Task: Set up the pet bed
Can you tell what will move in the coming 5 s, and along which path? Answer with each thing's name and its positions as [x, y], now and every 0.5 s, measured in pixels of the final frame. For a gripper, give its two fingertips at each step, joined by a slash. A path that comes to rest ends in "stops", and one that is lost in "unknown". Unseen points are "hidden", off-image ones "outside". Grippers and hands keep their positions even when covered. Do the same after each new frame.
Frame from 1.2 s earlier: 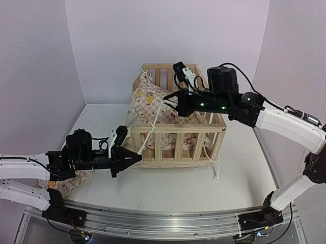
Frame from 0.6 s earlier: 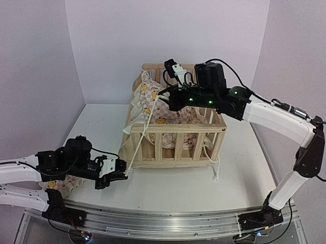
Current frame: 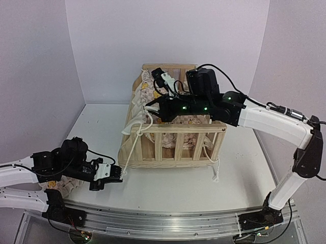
robot's left gripper: [121, 181]/[121, 181] [110, 174]/[110, 175] [105, 177]/[105, 177] [111, 183]/[111, 183] [110, 168]/[108, 180] [128, 81]/[133, 88] [147, 101]/[150, 107] [142, 112]/[145, 119] [140, 74]/[145, 81] [142, 91]/[147, 96] [103, 75]/[110, 85]
robot's right gripper: [145, 108]/[145, 108] [118, 111]/[119, 111] [97, 122]/[97, 122] [98, 129]/[99, 128] [115, 124]/[125, 118] [193, 93]/[207, 93] [206, 110]/[220, 110] [203, 111]/[217, 111] [201, 112]/[215, 112] [199, 113]/[213, 113] [189, 104]/[202, 103]

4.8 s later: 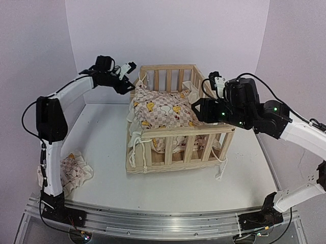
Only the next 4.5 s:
wooden slatted pet bed frame: [178, 123] [178, 123] [178, 123] [178, 123] [178, 123] [178, 123] [178, 123] [175, 123] [170, 124] [164, 125]
large checkered cushion with white ties: [168, 118] [168, 118] [168, 118] [168, 118] [168, 118] [168, 118] [168, 118] [166, 118] [162, 119] [158, 120]
small ruffled checkered pillow: [65, 173] [65, 173] [65, 172] [110, 77] [147, 82] [166, 88] [166, 91] [166, 92] stops
robot's left gripper: [128, 81]/[134, 88] [61, 137]/[66, 149] [61, 166]/[62, 167] [110, 69]/[110, 69] [161, 84]/[161, 84] [158, 78]/[160, 90] [149, 65]/[154, 78] [127, 100]/[129, 108] [99, 102]/[105, 106] [82, 116]/[96, 116]
robot's right gripper: [192, 107]/[206, 107] [179, 108]/[193, 106] [180, 107]/[193, 105] [187, 101]/[201, 100] [190, 107]/[205, 106] [194, 104]/[209, 105] [219, 88]/[233, 91] [224, 120]/[234, 123] [210, 135]/[221, 138] [246, 134]/[257, 138]

